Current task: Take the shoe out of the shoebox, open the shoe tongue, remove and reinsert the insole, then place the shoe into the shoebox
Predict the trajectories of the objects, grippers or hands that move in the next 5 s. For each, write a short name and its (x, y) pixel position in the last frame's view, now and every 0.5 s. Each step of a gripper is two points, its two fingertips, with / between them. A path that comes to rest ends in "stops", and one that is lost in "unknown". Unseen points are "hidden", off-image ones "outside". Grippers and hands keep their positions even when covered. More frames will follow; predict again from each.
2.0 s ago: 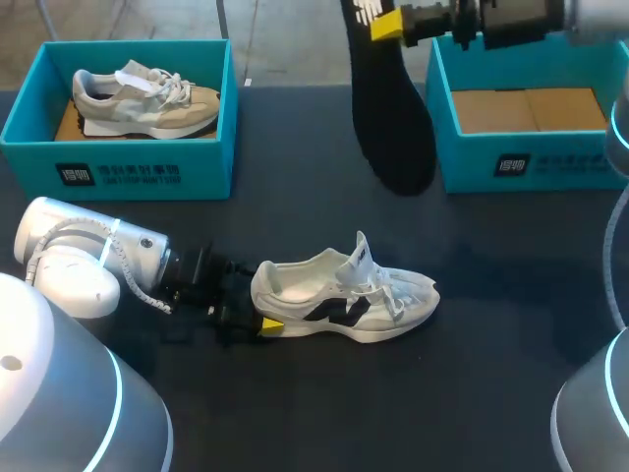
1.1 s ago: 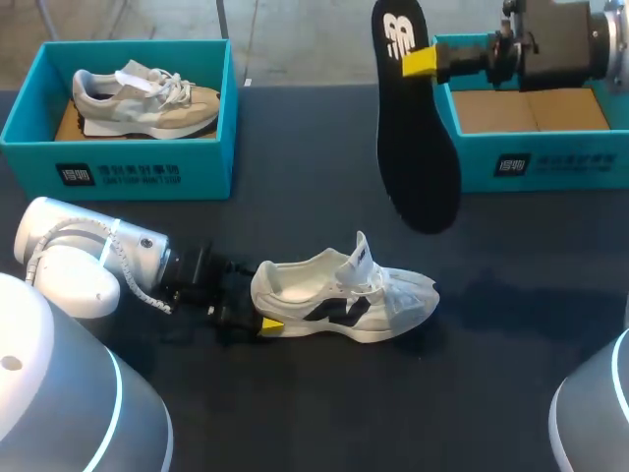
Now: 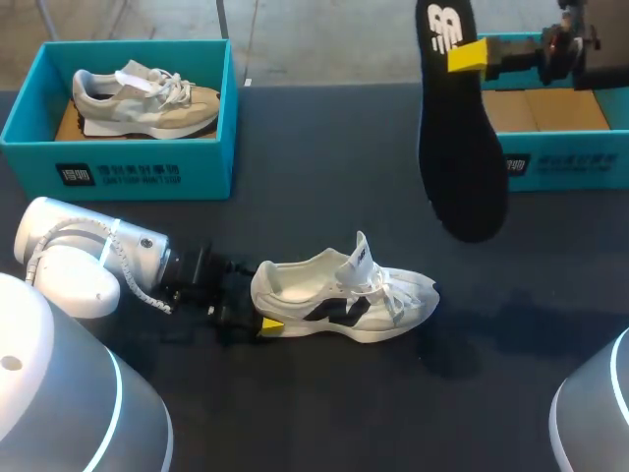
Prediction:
black and blue insole: (459, 121) (460, 144) (438, 161) (431, 168) stops
robot's left gripper: (286, 288)/(282, 325) (286, 288)/(282, 325) (286, 288)/(282, 325) (286, 288)/(282, 325) (286, 288)/(282, 325) (286, 288)/(282, 325) (285, 286)/(279, 328) (263, 282)/(257, 323) (247, 273)/(239, 313) (252, 265)/(244, 303) (265, 260)/(256, 301)
robot's right gripper: (449, 67)/(449, 68) (459, 88)/(459, 89) (435, 104)/(435, 105) (431, 112)/(431, 113) stops

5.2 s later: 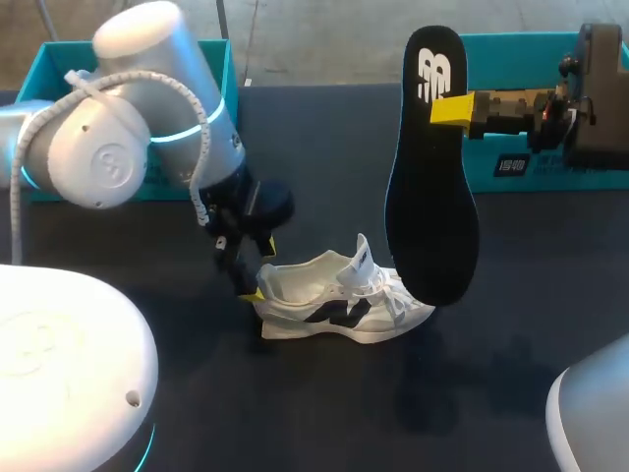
white sneaker with black logo: (344, 300) (344, 300) (344, 300) (344, 300) (344, 300) (344, 300) (338, 297) (332, 294) (329, 291) (326, 288) (324, 285)
robot's left gripper: (269, 258)/(259, 299) (278, 250)/(270, 293) (288, 252)/(278, 295) (299, 240)/(290, 282) (324, 241)/(315, 279) (339, 261)/(335, 278) (339, 277)/(338, 279) (329, 269)/(327, 271) (328, 263)/(326, 263) (329, 262)/(327, 262) (334, 267)/(331, 267)

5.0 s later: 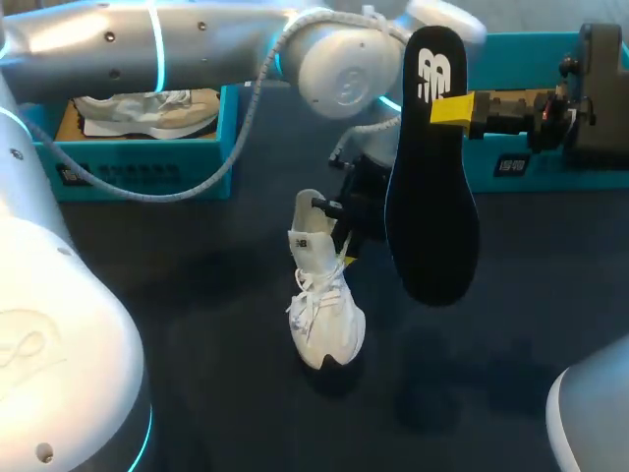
white sneaker with black logo: (324, 285) (327, 294) (331, 302) (333, 309) stops
black and blue insole: (432, 171) (432, 171) (432, 171) (432, 171) (432, 171) (433, 169) (440, 157) (451, 141) (478, 132) (478, 136) (473, 143)
robot's left gripper: (334, 267)/(331, 267) (342, 275)/(340, 274) (346, 289)/(344, 288) (352, 295)/(341, 291) (373, 274)/(329, 265) (362, 244)/(311, 239) (362, 225)/(310, 230) (365, 186)/(312, 203) (378, 154)/(325, 180) (386, 120)/(339, 152) (381, 108)/(345, 143)
robot's right gripper: (431, 117)/(431, 118) (431, 117)/(431, 118) (431, 117)/(431, 118) (431, 117)/(431, 118) (431, 117)/(431, 118) (431, 117)/(431, 118) (450, 85)/(450, 86) (465, 68)/(465, 69) (488, 62)/(487, 63) (491, 65)/(491, 67) (480, 74)/(480, 75)

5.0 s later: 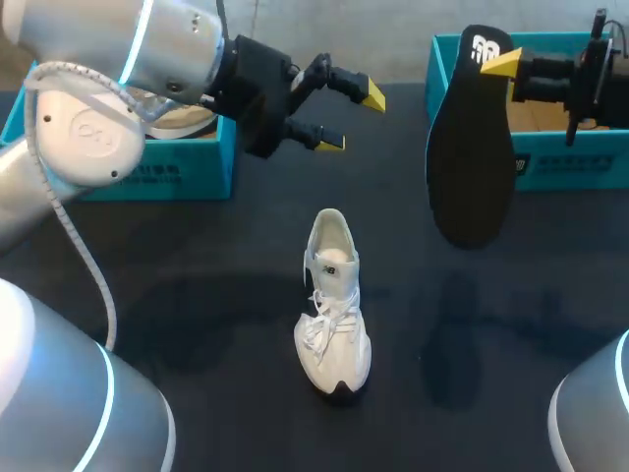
black and blue insole: (473, 143) (471, 141) (473, 137) (469, 134) (454, 132) (421, 131) (383, 133) (364, 136) (352, 137) (349, 136) (339, 135)
robot's left gripper: (381, 108)/(345, 143) (363, 92)/(345, 130) (353, 96)/(341, 134) (351, 93)/(340, 133) (334, 88)/(333, 134) (340, 104)/(344, 150) (348, 108)/(355, 154) (355, 112)/(360, 145) (357, 128)/(358, 135) (357, 132)/(357, 135) (342, 131)/(343, 134)
robot's right gripper: (480, 74)/(480, 75) (471, 75)/(471, 77) (473, 69)/(473, 70) (473, 69)/(472, 70) (455, 73)/(455, 75) (424, 76)/(424, 78) (386, 79)/(386, 80) (358, 88)/(358, 89) (355, 90)/(355, 92) (356, 80)/(359, 105) (372, 64)/(378, 124)

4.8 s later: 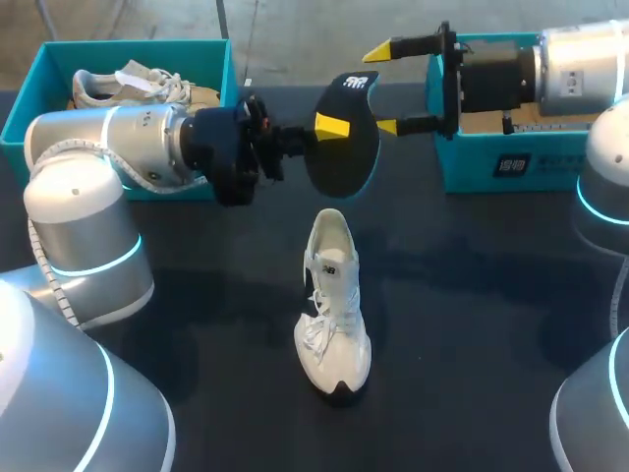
black and blue insole: (343, 136) (332, 135) (321, 134) (322, 133) (322, 132) (325, 133) (326, 133) (321, 131) (316, 129) (315, 123) (316, 131)
robot's left gripper: (348, 133)/(349, 137) (337, 133)/(337, 137) (327, 131)/(327, 134) (322, 131)/(323, 134) (323, 129)/(323, 132) (328, 125)/(328, 129) (329, 127)/(329, 131) (322, 126)/(322, 131) (320, 118)/(320, 122) (318, 108)/(317, 110) (319, 106)/(318, 106)
robot's right gripper: (364, 66)/(369, 118) (379, 71)/(388, 126) (386, 69)/(393, 121) (425, 92)/(430, 139) (429, 110)/(435, 157) stops

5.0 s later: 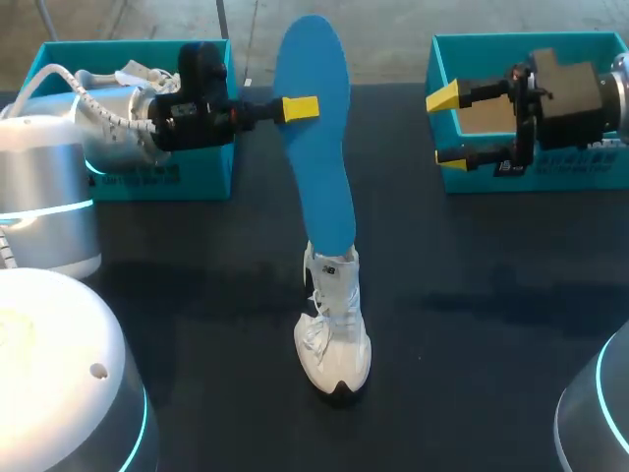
black and blue insole: (316, 131) (317, 136) (315, 155) (313, 168) (315, 176) (318, 181) (320, 184) stops
robot's left gripper: (319, 106)/(318, 106) (320, 109)/(318, 108) (321, 122)/(320, 120) (317, 132)/(316, 129) (319, 142)/(319, 139) (323, 143)/(323, 141) (325, 152)/(324, 149) stops
robot's right gripper: (426, 112)/(435, 158) (426, 112)/(435, 158) (419, 110)/(435, 154) (406, 93)/(440, 134) (383, 86)/(435, 119) (347, 96)/(412, 119) (324, 112)/(395, 124) (301, 129)/(373, 135) (293, 130)/(365, 132) (284, 128)/(355, 129) (309, 123)/(379, 132)

